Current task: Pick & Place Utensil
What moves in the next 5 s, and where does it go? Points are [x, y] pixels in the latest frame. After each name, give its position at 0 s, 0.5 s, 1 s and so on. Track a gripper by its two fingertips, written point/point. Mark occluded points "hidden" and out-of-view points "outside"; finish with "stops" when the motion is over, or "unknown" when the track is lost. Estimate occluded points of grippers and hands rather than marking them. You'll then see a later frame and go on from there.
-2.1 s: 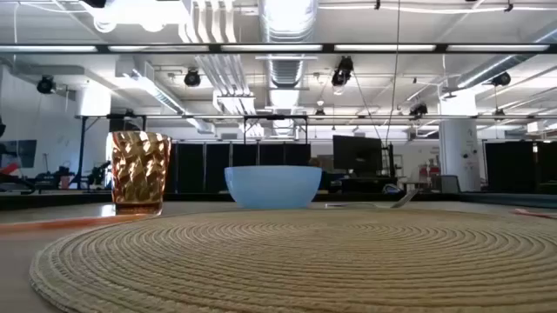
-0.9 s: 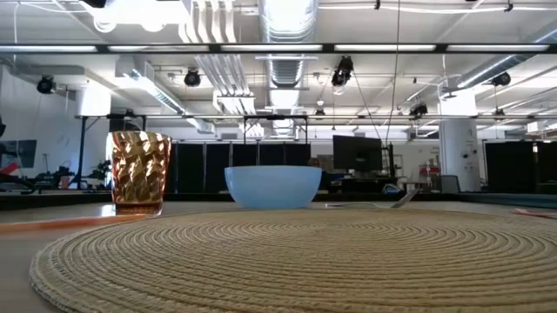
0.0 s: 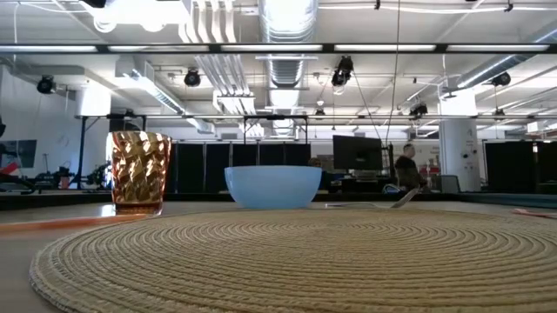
robot's left gripper: outside outside outside outside outside outside outside outside outside outside [175, 7]/outside

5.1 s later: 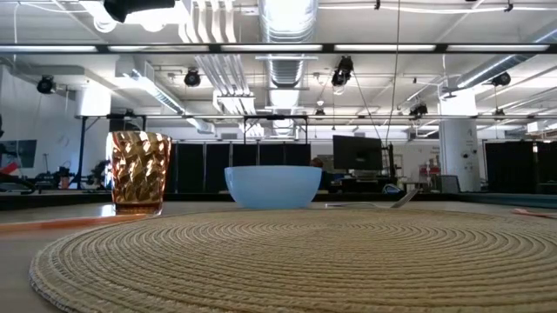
amber textured cup: [139, 172] [139, 172] [139, 172] [139, 172] [139, 172] [139, 172] [141, 166] [168, 117] [205, 63] [211, 84] [210, 123]
robot's left gripper: [175, 8]/outside [152, 42]/[158, 36] [126, 72]/[135, 65] [110, 106]/[124, 102] [118, 132]/[133, 128] [117, 146]/[130, 144] [124, 145]/[125, 144] [158, 101]/[158, 101] [193, 54]/[193, 54] [215, 61]/[215, 61] [210, 106]/[211, 106]

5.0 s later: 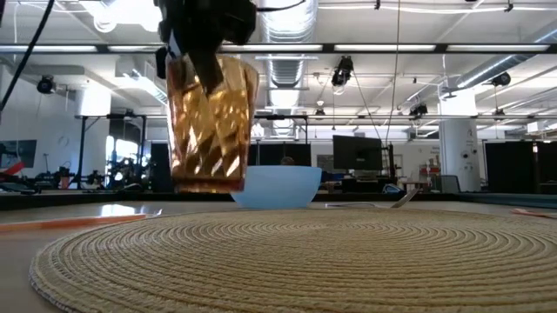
amber textured cup: [210, 123] [209, 144] [208, 156] stops
robot's left gripper: [210, 106]/[211, 106] [213, 124]/[213, 124] [210, 129]/[211, 128] [209, 129]/[210, 128] [207, 130]/[210, 123] [206, 98]/[208, 87] [200, 48]/[201, 34] [199, 49]/[200, 35] [193, 78]/[193, 67] stops
robot's right gripper: outside outside outside outside outside outside outside [381, 35]/[386, 44] [348, 77]/[357, 84] [325, 124]/[333, 128] [310, 143]/[319, 146]

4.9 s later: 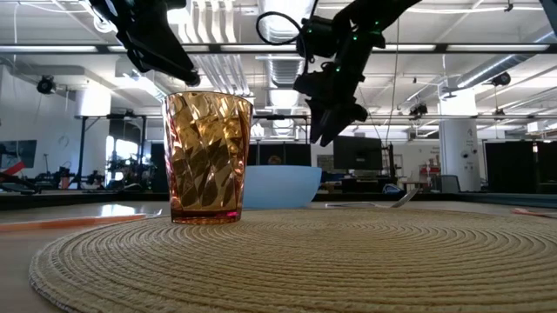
light blue bowl: [273, 186] [273, 186] [275, 185] [300, 174] [334, 124] [382, 88] [416, 95] [410, 125] [404, 155] [404, 158] [404, 161]
robot's right gripper: [313, 140]/[322, 143] [307, 160]/[317, 161] [311, 180]/[318, 180] [318, 159]/[319, 159] [347, 115]/[347, 115] [396, 103]/[396, 103] [412, 118]/[412, 118] [375, 120]/[375, 120] [365, 156]/[365, 156] [364, 162]/[364, 162] [365, 160]/[365, 161]

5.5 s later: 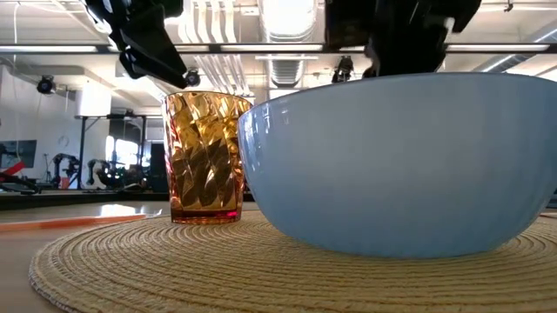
orange straw: [63, 223] [63, 223] [63, 223] [63, 223] [63, 223] [63, 223] [63, 223] [63, 223] [63, 219] [73, 160] [86, 89]
robot's left gripper: [184, 84]/[185, 72] [149, 82]/[150, 64] [103, 85]/[106, 63] [75, 133]/[84, 120] [5, 163]/[6, 156] outside outside outside outside outside [102, 88]/[102, 88]
robot's right gripper: [377, 129]/[373, 136] [395, 64]/[390, 75] [425, 62]/[423, 71] [435, 73]/[434, 82] stops

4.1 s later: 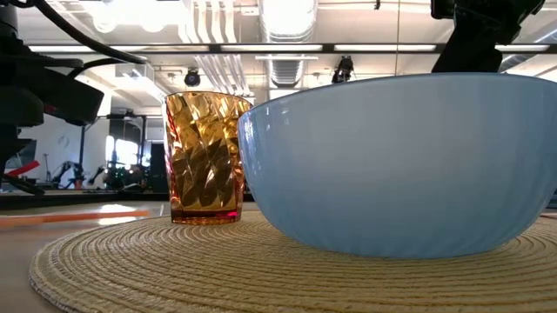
orange straw: [63, 217] [76, 146] [94, 79] [129, 41] [161, 14] [183, 8] [205, 2] [218, 9] [213, 50] [238, 78] [239, 92]
robot's left gripper: outside [5, 162]/[5, 162] [115, 74]/[115, 74] [159, 18]/[159, 18] outside [195, 1]/[195, 1] outside outside [226, 17]/[226, 17] [249, 53]/[249, 53] [249, 75]/[249, 75]

